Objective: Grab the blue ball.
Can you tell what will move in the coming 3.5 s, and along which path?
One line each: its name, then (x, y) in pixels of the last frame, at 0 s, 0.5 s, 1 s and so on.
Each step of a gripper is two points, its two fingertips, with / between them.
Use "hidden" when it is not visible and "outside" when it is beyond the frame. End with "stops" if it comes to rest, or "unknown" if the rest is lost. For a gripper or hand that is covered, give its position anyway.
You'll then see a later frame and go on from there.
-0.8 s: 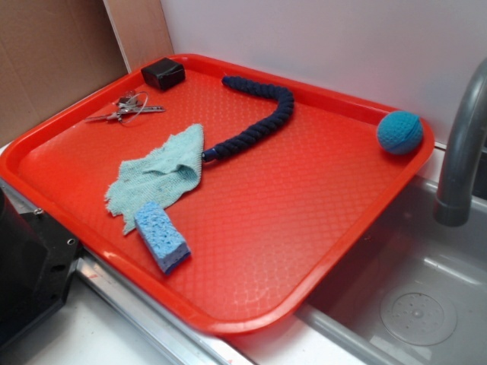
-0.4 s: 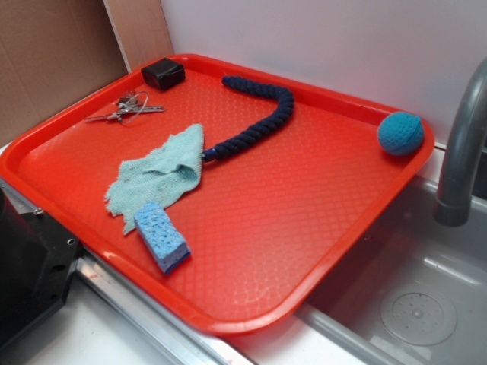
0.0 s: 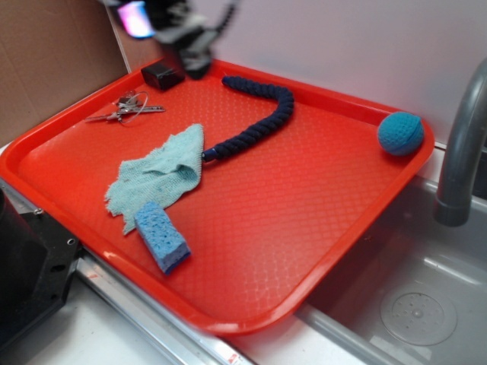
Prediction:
blue knitted ball: (400, 134) (400, 134) (400, 134) (400, 134) (400, 134) (355, 112) (280, 74) (220, 44)
robot's right gripper: (147, 36)/(189, 62) (263, 51)/(290, 77) (311, 80)/(336, 118) (360, 100)/(387, 139) (378, 118)/(418, 148) (389, 133)/(427, 150) (355, 117)/(379, 131) (197, 44)/(224, 53)

